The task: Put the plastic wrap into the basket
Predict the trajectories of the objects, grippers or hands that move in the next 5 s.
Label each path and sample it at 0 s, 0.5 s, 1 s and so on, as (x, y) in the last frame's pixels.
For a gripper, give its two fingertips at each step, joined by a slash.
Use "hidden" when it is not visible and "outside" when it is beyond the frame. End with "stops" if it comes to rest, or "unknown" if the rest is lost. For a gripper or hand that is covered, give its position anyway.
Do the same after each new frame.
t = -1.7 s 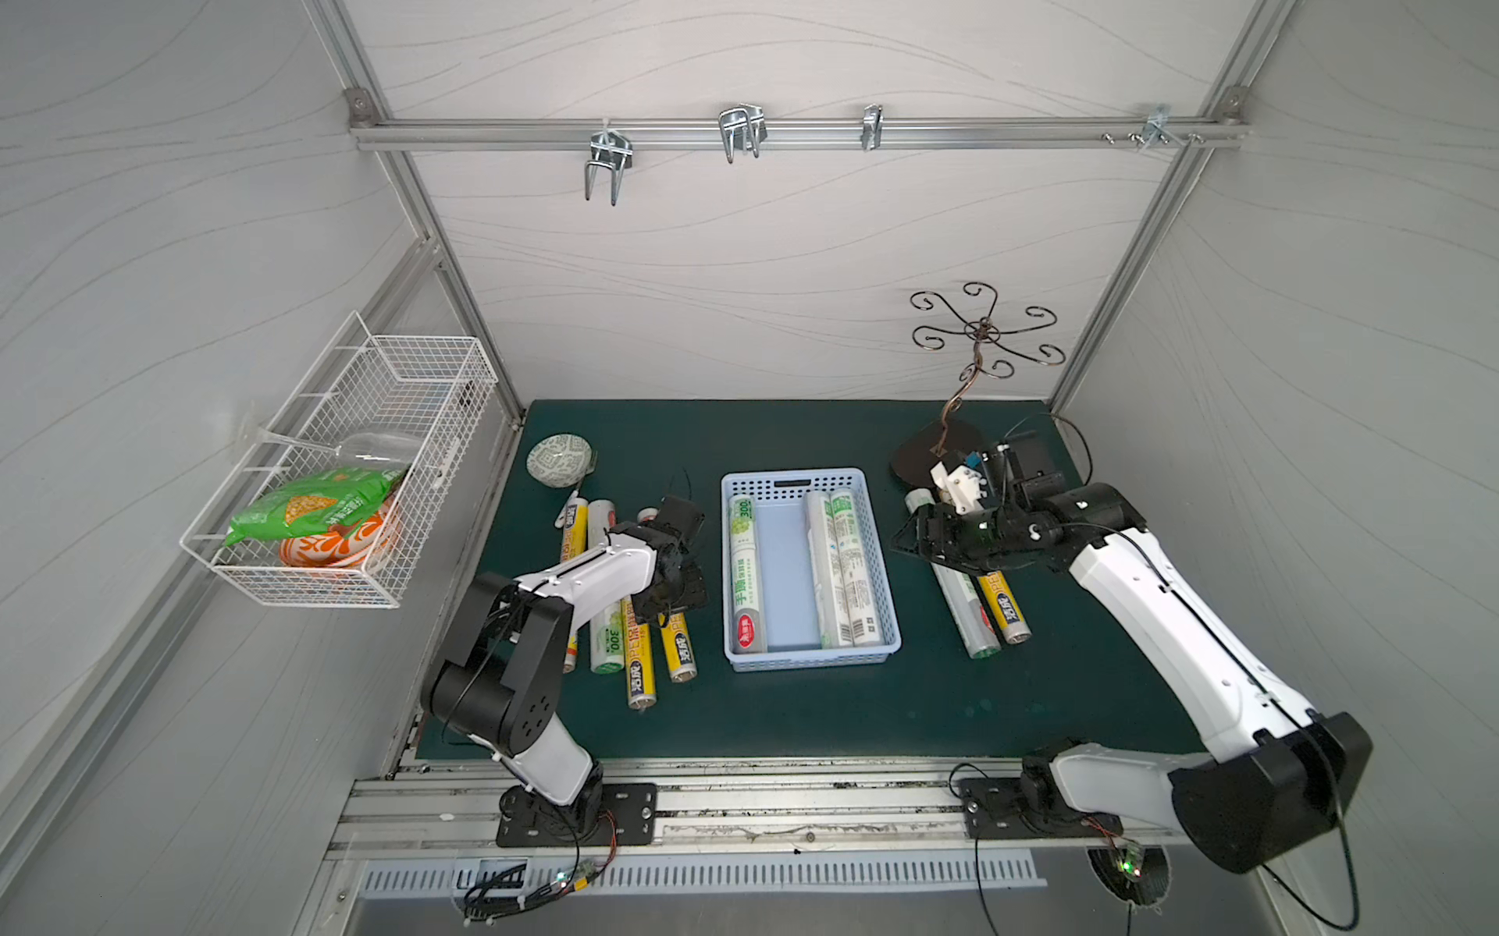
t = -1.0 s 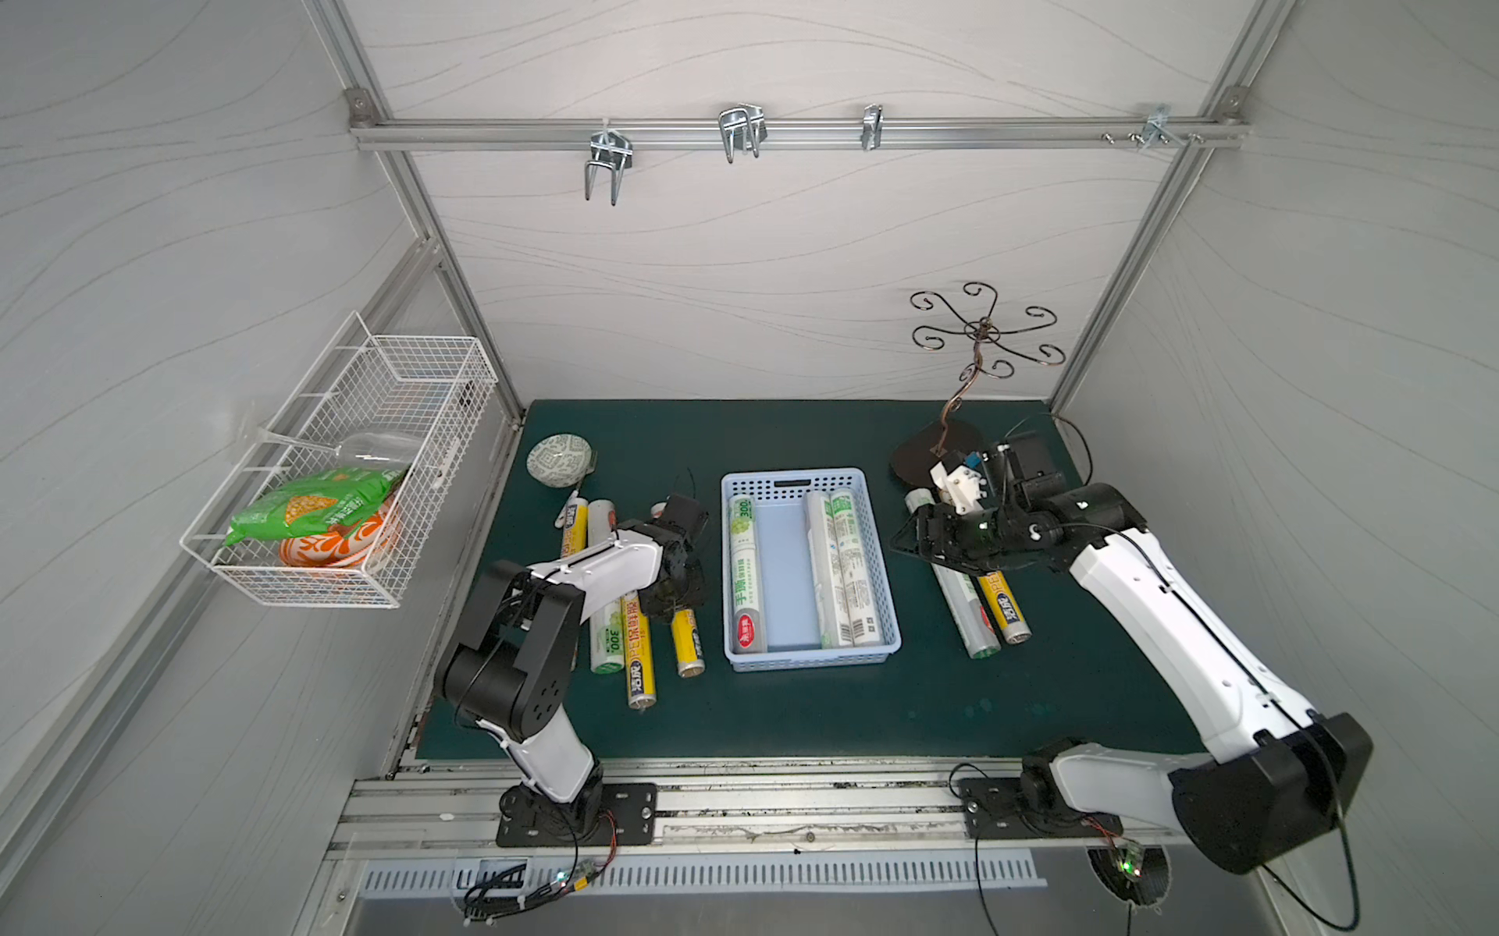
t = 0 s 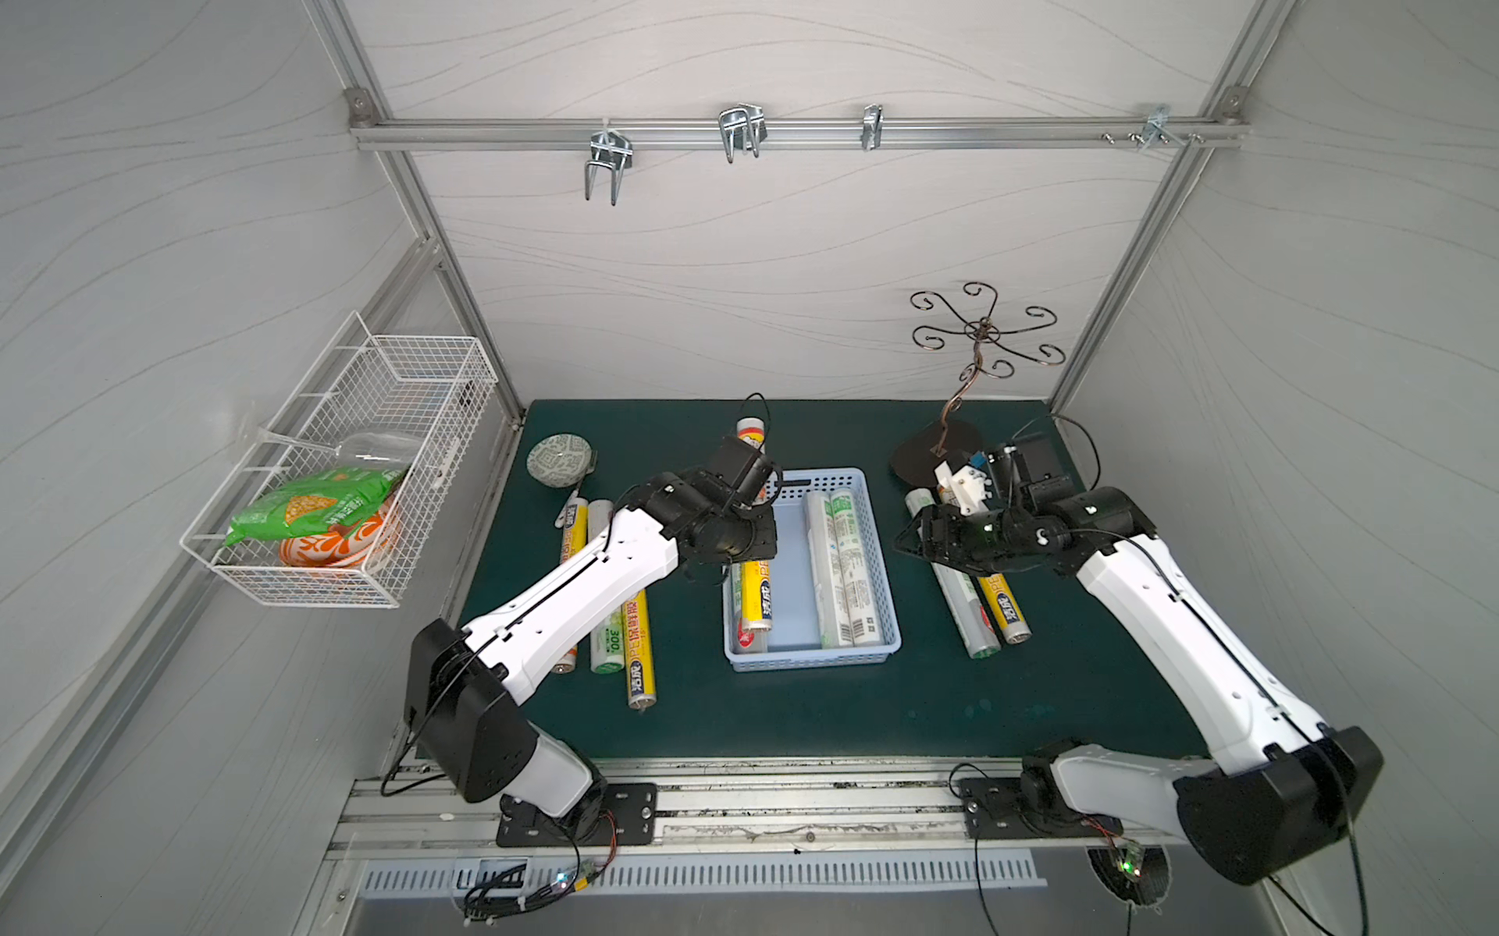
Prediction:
yellow plastic wrap roll: (754, 522) (772, 539) (782, 554) (788, 561) (794, 569) stops
robot's left gripper: (746, 545)/(771, 541) (768, 561)/(792, 557) (778, 571)/(802, 568) (784, 578)/(807, 575) (790, 582)/(813, 579) (791, 583)/(820, 578) (789, 582)/(820, 577) (742, 541)/(792, 538) (645, 561)/(706, 553) (617, 611)/(675, 594) (623, 620)/(676, 599)
robot's right gripper: (895, 544)/(927, 555) (897, 542)/(930, 554) (901, 543)/(934, 555) (904, 541)/(936, 555) (903, 546)/(936, 559) (904, 549)/(937, 562) (904, 549)/(937, 562) (907, 548)/(951, 562) (926, 558)/(979, 577) stops

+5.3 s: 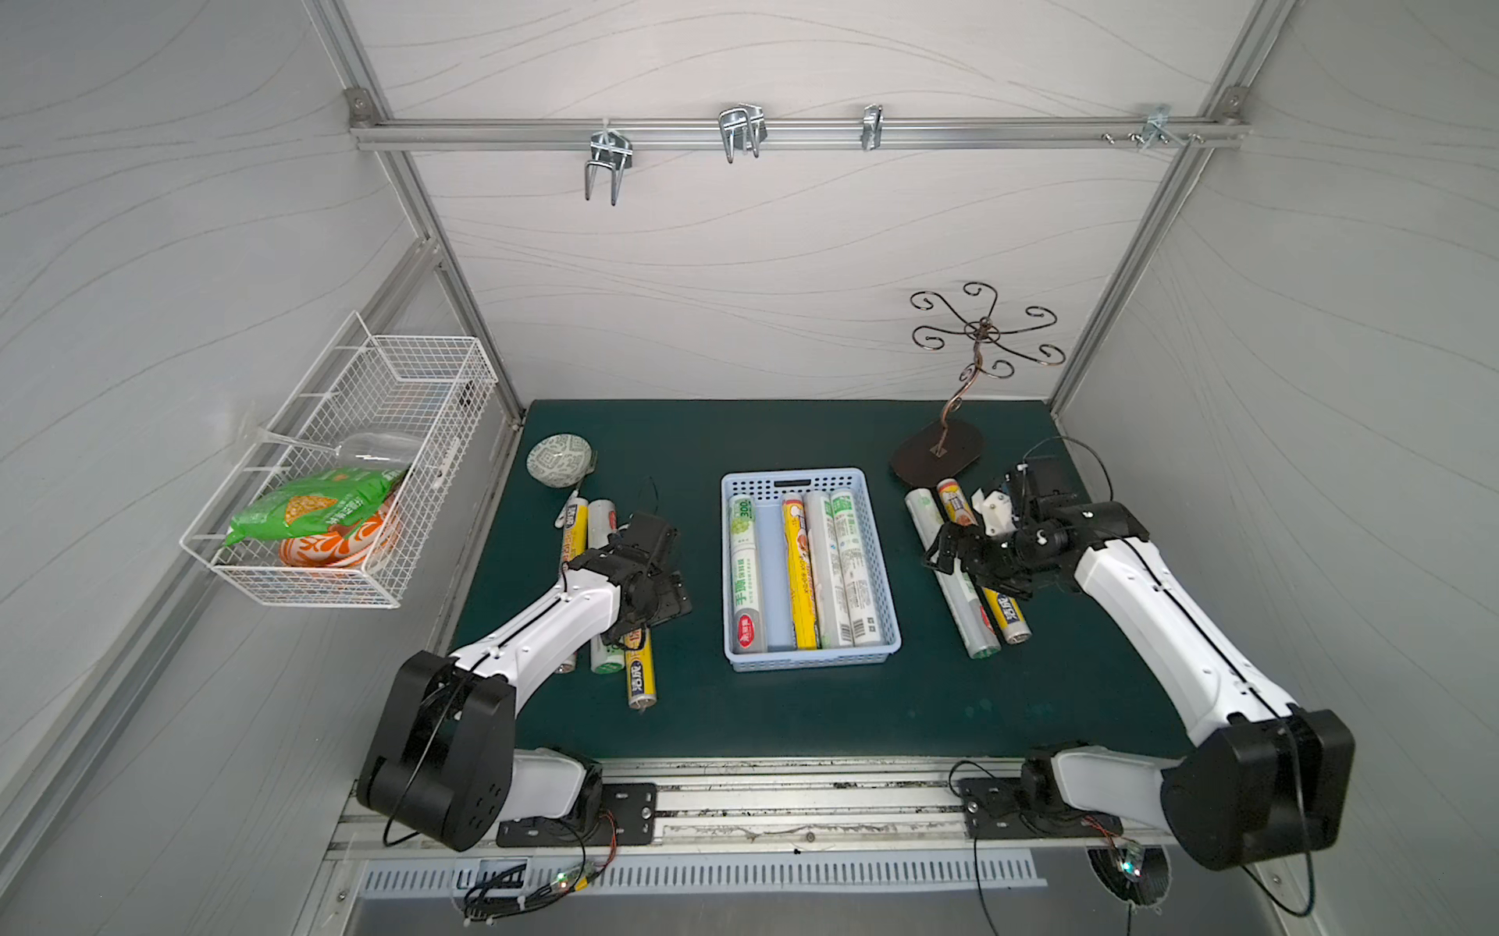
yellow plastic wrap roll: (635, 615) (638, 615) (648, 612) (660, 606) (669, 604) (680, 562) (722, 516) (759, 532) (778, 547) (780, 556) (774, 568)
robot's left gripper: (623, 625)/(675, 604) (626, 630)/(677, 610) (639, 633)/(686, 618) (651, 624)/(689, 613) (662, 625)/(686, 618) (672, 592)/(697, 587) (711, 534)/(738, 531) (762, 551)/(788, 549) (770, 565)/(795, 564) (771, 571)/(795, 570) (764, 578)/(793, 575)

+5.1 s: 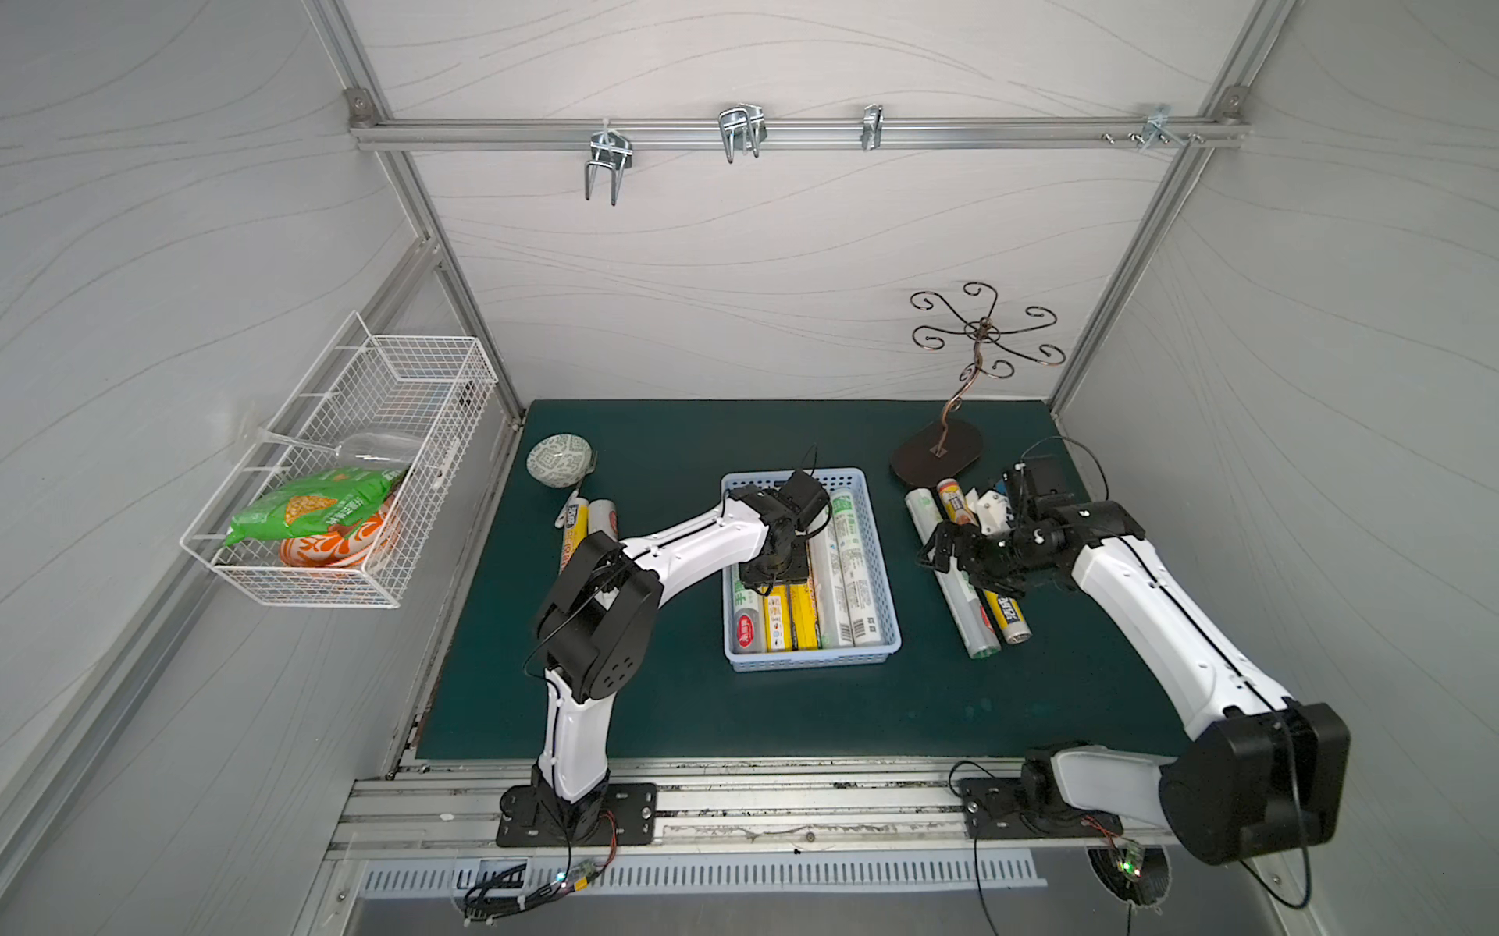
white and green plastic wrap roll with red logo: (951, 573) (951, 573) (951, 573) (951, 573) (951, 573) (951, 573) (951, 573) (942, 573) (937, 575) (930, 548) (905, 527)
robot's left gripper: (763, 579)/(793, 576) (754, 565)/(794, 562) (694, 538)/(758, 537) (643, 562)/(710, 560) (632, 575)/(699, 573) stops
robot's right gripper: (919, 560)/(969, 580) (919, 560)/(969, 580) (928, 562)/(982, 581) (930, 557)/(988, 568) (922, 565)/(978, 574) (922, 567)/(977, 576) (919, 568)/(968, 575) (920, 570)/(955, 574) (919, 571)/(947, 575) (916, 547)/(945, 552) (885, 518)/(914, 524)

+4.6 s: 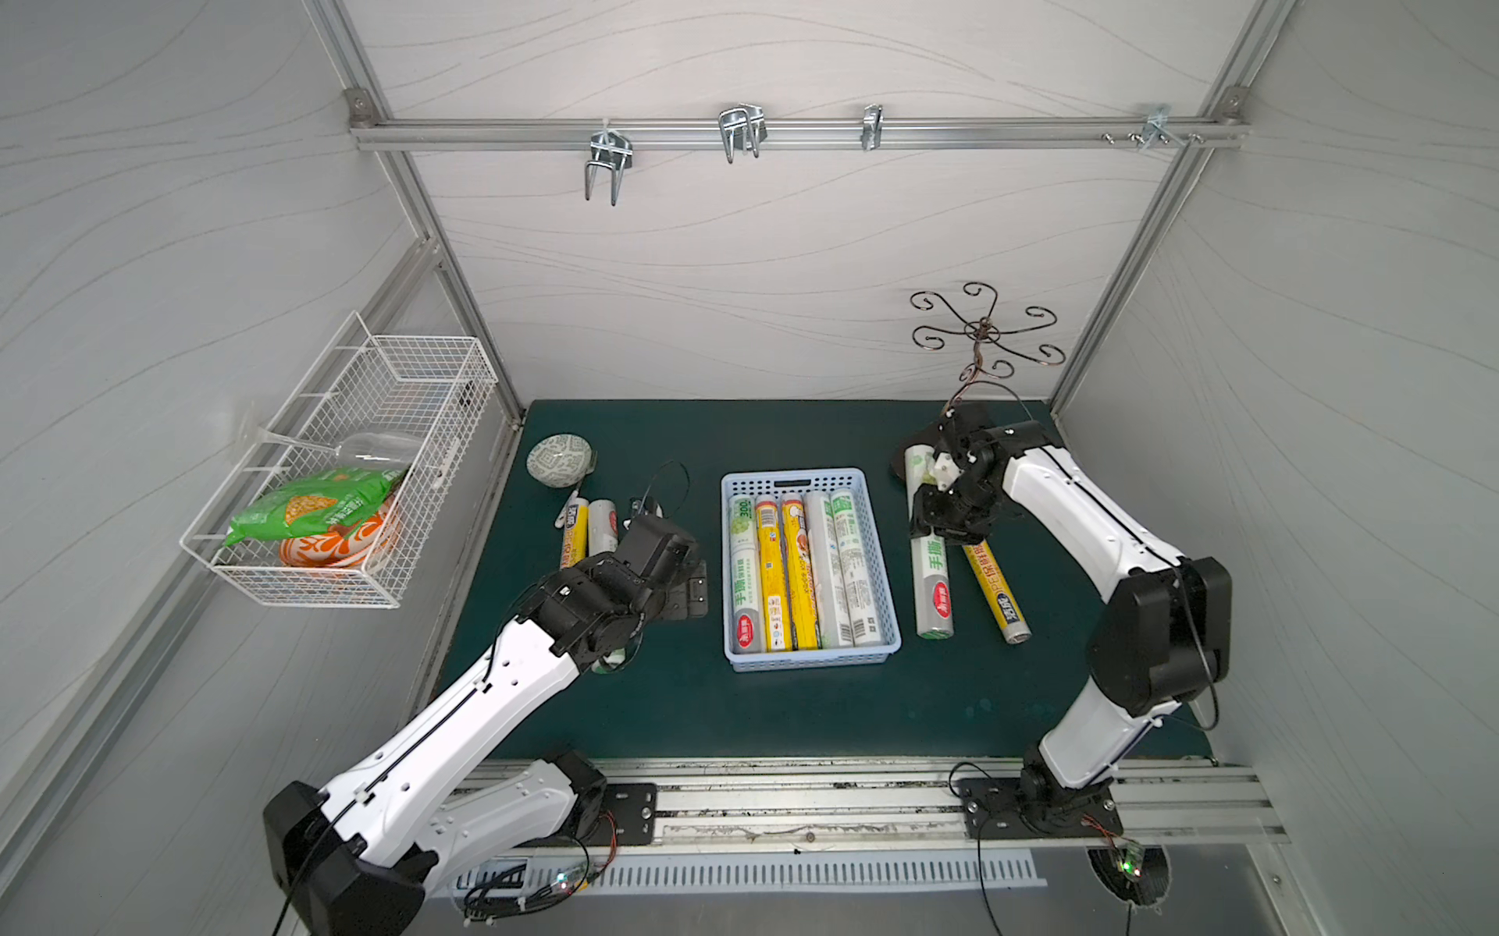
white and green plastic wrap roll with red logo: (928, 541) (897, 522) (869, 536) (853, 552) (848, 558) stops
robot's left gripper: (628, 582)/(696, 578) (627, 581)/(694, 578) (625, 582)/(693, 578) (624, 585)/(692, 580) (624, 585)/(691, 581) (624, 585)/(691, 581) (614, 583)/(682, 577) (609, 571)/(676, 564) (589, 567)/(651, 550) (577, 594)/(633, 568) (587, 605)/(640, 581)
robot's right gripper: (909, 536)/(938, 542) (878, 517)/(907, 523) (850, 531)/(879, 537) (835, 543)/(863, 548) (831, 553)/(859, 556) (826, 549)/(871, 551) (835, 525)/(881, 528) (864, 547)/(913, 549) (882, 564)/(932, 566) stops

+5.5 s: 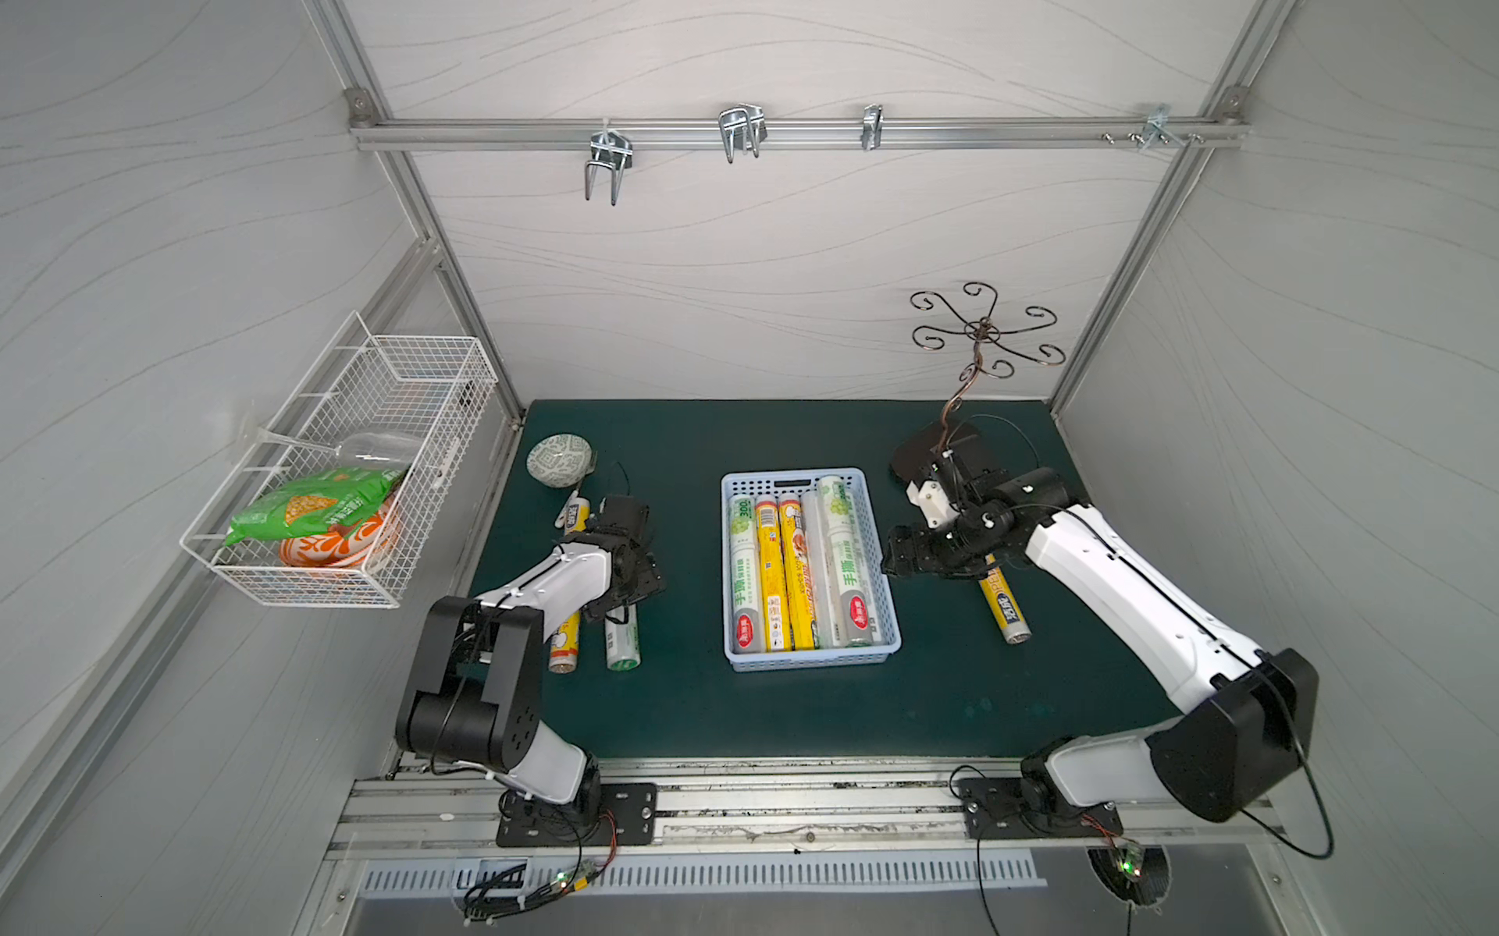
green and white plastic wrap roll: (616, 585) (635, 580) (658, 573) (677, 557) (715, 544) (764, 547) (782, 560) stops
robot's left gripper: (604, 605)/(649, 585) (623, 599)/(661, 584) (651, 591)/(680, 583) (657, 588)/(686, 579) (703, 550)/(734, 543) (757, 561)/(788, 557) (769, 567)/(799, 562) (772, 571)/(801, 565) (768, 568)/(804, 562) (759, 549)/(808, 542) (704, 518)/(770, 514)
robot's right gripper: (883, 569)/(932, 571) (883, 569)/(932, 571) (883, 569)/(932, 571) (884, 568)/(933, 570) (884, 567)/(933, 570) (889, 567)/(938, 570) (894, 567)/(942, 572) (895, 567)/(943, 573) (898, 566)/(947, 572) (906, 559)/(955, 567) (938, 545)/(990, 554)

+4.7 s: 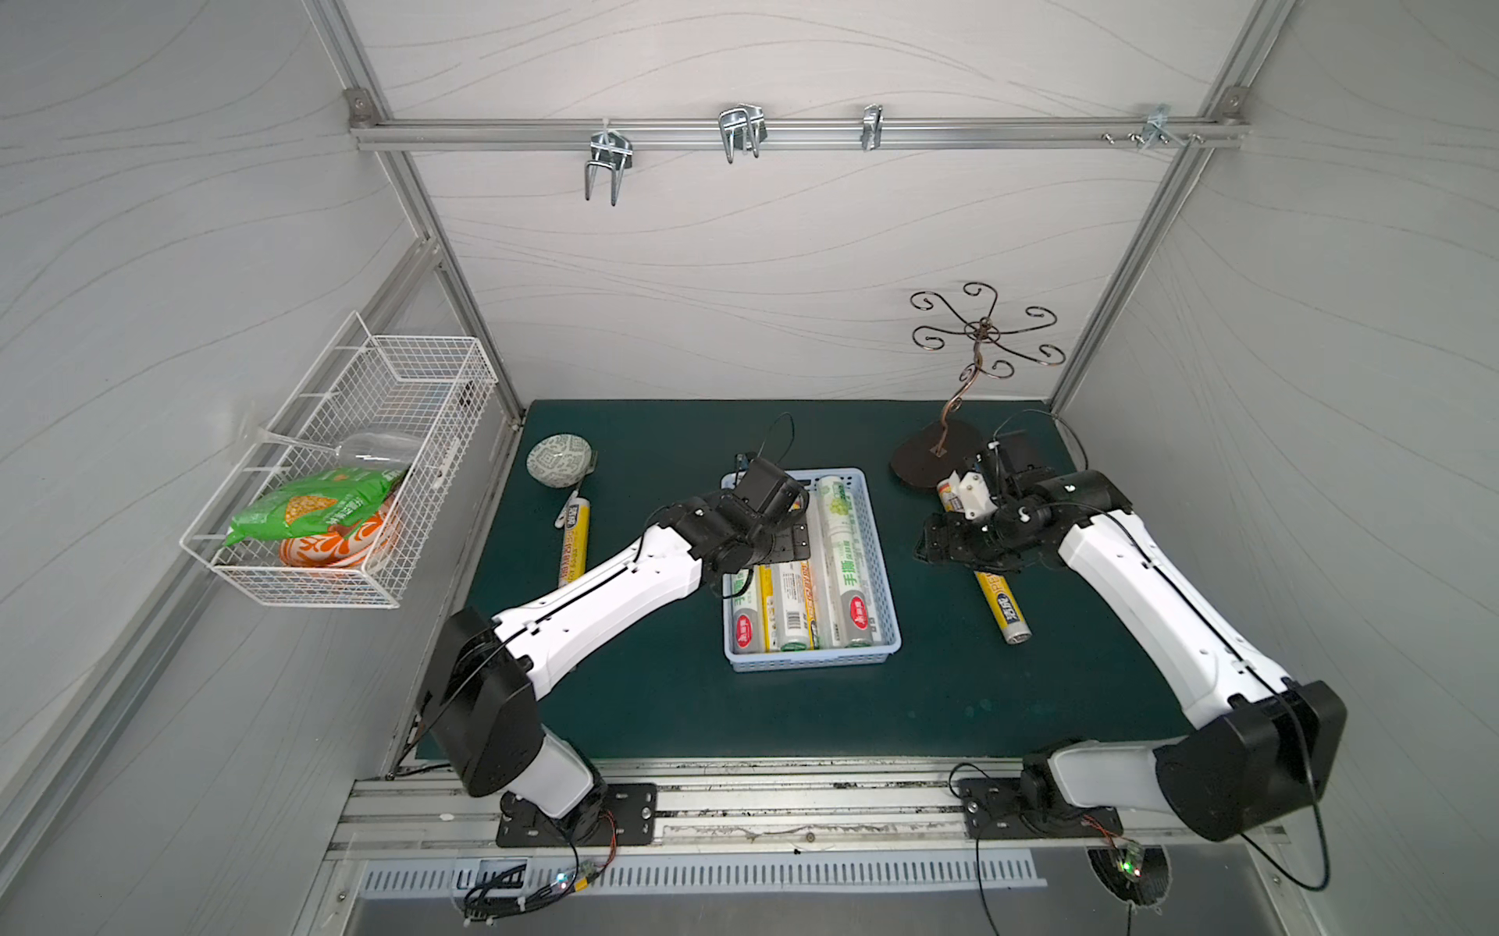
yellow plastic wrap roll: (984, 562) (984, 562) (984, 562) (984, 562) (984, 562) (978, 562) (969, 562) (960, 562) (938, 546) (902, 522) (860, 532)
robot's left gripper: (743, 540)/(801, 534) (669, 520)/(737, 515) (625, 543)/(694, 535) (616, 552)/(684, 544) (612, 558)/(680, 549) (604, 563)/(672, 553) stops
robot's right gripper: (916, 554)/(966, 562) (946, 545)/(1000, 557) (953, 548)/(1010, 563) (954, 558)/(1010, 573) (954, 564)/(1008, 579) (954, 569)/(1002, 581) (954, 571)/(985, 581) (943, 575)/(966, 581) (928, 560)/(951, 565) (888, 535)/(912, 539) (842, 543)/(866, 548)

